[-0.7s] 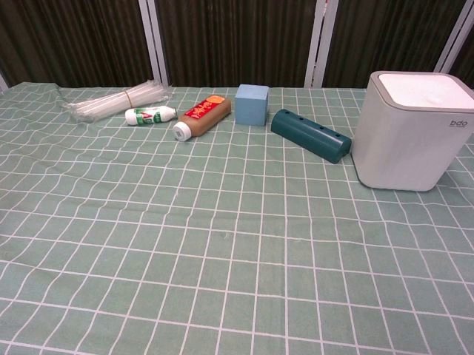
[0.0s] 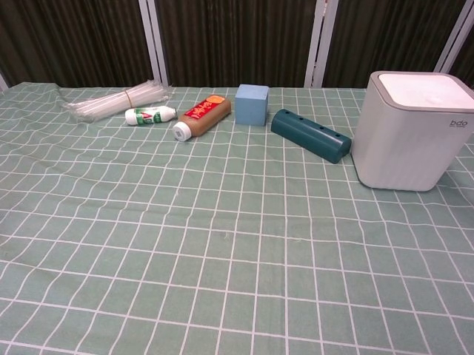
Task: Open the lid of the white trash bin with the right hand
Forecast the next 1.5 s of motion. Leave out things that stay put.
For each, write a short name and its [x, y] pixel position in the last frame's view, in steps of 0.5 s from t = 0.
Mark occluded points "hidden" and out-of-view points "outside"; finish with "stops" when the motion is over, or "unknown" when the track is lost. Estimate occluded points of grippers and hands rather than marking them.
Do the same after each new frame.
white trash bin lid: [427, 91] [428, 90] [428, 82] [422, 57]

